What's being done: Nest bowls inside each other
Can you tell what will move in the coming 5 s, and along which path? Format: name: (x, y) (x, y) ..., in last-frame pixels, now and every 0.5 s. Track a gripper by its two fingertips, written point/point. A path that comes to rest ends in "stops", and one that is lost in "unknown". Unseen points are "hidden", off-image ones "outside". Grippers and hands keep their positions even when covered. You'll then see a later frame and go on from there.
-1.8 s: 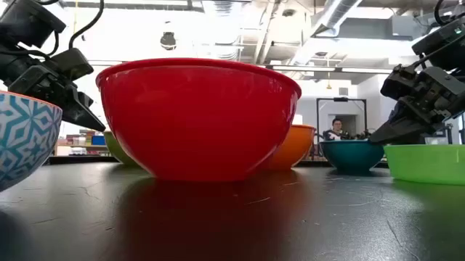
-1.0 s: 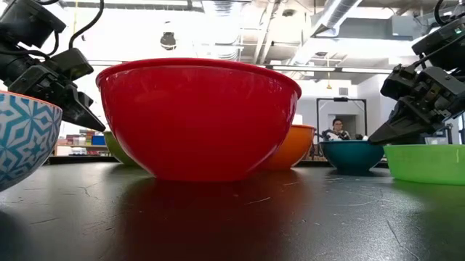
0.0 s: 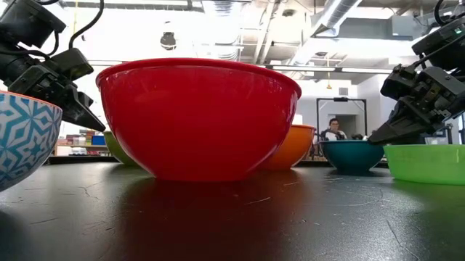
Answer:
orange bowl: (274, 147) (274, 147) (274, 147) (274, 147) (274, 147) (274, 147) (273, 147) (264, 115) (235, 57) (205, 67) hidden
left gripper: (105, 129)/(102, 131) (107, 127)/(103, 130) (118, 119)/(114, 121) (140, 100)/(134, 103) (141, 96)/(136, 98) (141, 94)/(136, 96) (141, 94)/(136, 96) (141, 94)/(136, 96) (137, 94)/(132, 97) stops
right gripper: (368, 139)/(371, 142) (367, 139)/(371, 142) (364, 133)/(367, 136) (334, 95)/(337, 98) (297, 88)/(305, 92) (282, 125)/(296, 129) (290, 142)/(299, 144) (285, 114)/(289, 116) (265, 65)/(269, 68) (244, 77)/(248, 80) (235, 105)/(240, 108)

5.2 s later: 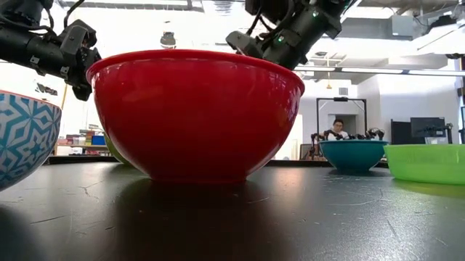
olive green bowl: (139, 148) (139, 148) (139, 148) (139, 148) (139, 148) (136, 148) hidden (130, 144) hidden hidden (216, 29)
right gripper: (234, 110)/(240, 113) (228, 94)/(243, 98) (210, 102)/(224, 106) (174, 125)/(188, 129) (162, 135)/(176, 139) (156, 139)/(169, 142) (162, 145)/(173, 148) (161, 148)/(167, 150) (184, 125)/(188, 127) (222, 87)/(226, 89) (240, 25)/(245, 27)

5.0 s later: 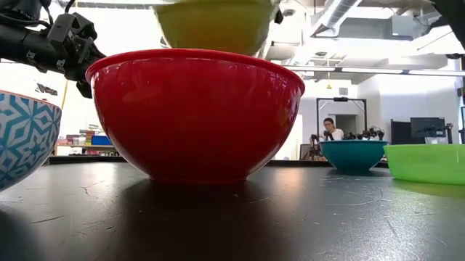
olive green bowl: (216, 29) (206, 62) (204, 92) hidden hidden hidden hidden hidden hidden hidden hidden
teal bowl: (353, 155) (353, 155) (353, 155) (353, 155) (353, 155) (353, 155) (353, 155) (353, 155) (353, 155) (352, 155) (323, 130)
left gripper: (137, 88)/(132, 91) (131, 91)/(126, 94) stops
right gripper: (240, 25)/(245, 27) (242, 57)/(247, 58) (237, 93)/(242, 95) (233, 103)/(242, 105) (240, 94)/(253, 97) (276, 91)/(288, 93) (329, 112)/(340, 113) (362, 129)/(375, 128) (366, 144)/(380, 143) (371, 151)/(378, 151) (345, 129)/(348, 130)

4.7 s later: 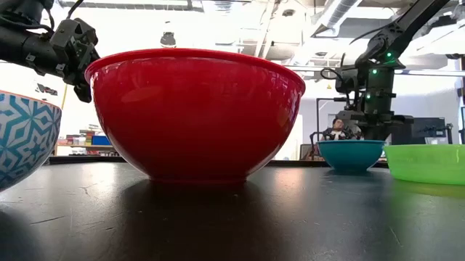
teal bowl: (351, 155) (305, 113) (246, 53) (214, 57) hidden hidden hidden hidden hidden hidden hidden
right gripper: (373, 153)/(376, 153) (326, 114)/(330, 115) (272, 54)/(277, 57) (241, 58)/(246, 60) (232, 90)/(240, 92) (229, 96)/(241, 98) (227, 95)/(243, 98) (209, 57)/(224, 68) (185, 13)/(195, 34) outside (0, 73)/(0, 91)

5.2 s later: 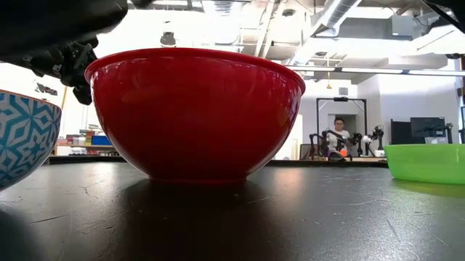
right gripper: (0, 73)/(0, 91) (0, 125)/(0, 142) (0, 160)/(0, 175) outside outside (218, 98)/(223, 100) (217, 116)/(223, 118) (218, 104)/(233, 107) (247, 62)/(258, 67) (328, 69)/(335, 74) (404, 123)/(418, 129)

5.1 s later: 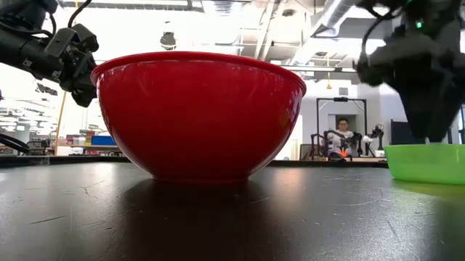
shallow lime green bowl: (432, 164) (432, 164) (415, 102) (294, 34) hidden hidden hidden hidden hidden hidden hidden
right gripper: (419, 139)/(436, 145) (429, 181)/(432, 187) (396, 109)/(399, 114) (279, 28)/(277, 33) (236, 49)/(237, 53) (213, 96)/(217, 98) (213, 101)/(218, 103) (212, 104)/(220, 106) (210, 105)/(220, 107) (209, 106)/(220, 108) (207, 107)/(219, 109)

